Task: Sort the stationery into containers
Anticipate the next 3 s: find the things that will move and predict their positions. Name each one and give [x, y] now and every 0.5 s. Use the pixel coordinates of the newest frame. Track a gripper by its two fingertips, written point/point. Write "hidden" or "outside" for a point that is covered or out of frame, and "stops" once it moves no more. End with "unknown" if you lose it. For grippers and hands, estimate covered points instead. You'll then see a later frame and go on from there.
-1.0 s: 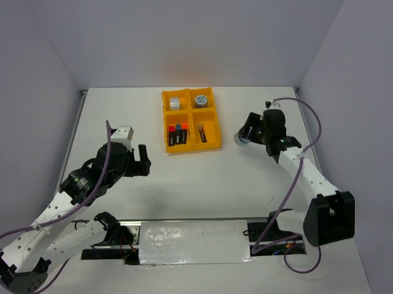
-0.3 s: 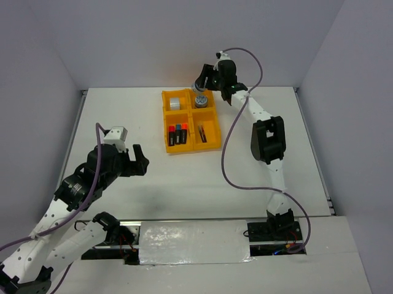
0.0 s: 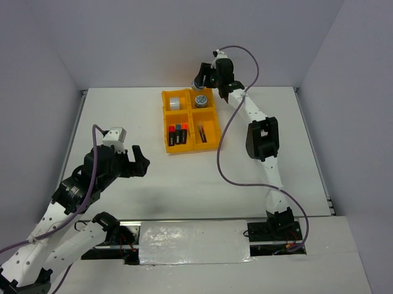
small round blue-and-white jar: [198, 85] [201, 90] [202, 93] stops
robot's left gripper: [127, 159]/[148, 161] [127, 159]/[148, 161] [128, 159]/[148, 161] [128, 159]/[149, 161] [120, 157]/[142, 155] [90, 153]/[112, 143] [84, 159]/[105, 149]
robot's right gripper: [196, 80]/[207, 80] [197, 86]/[209, 85] [196, 91]/[208, 90] [195, 87]/[211, 85] [207, 79]/[228, 77] [255, 134]/[279, 136] [264, 154]/[287, 156]

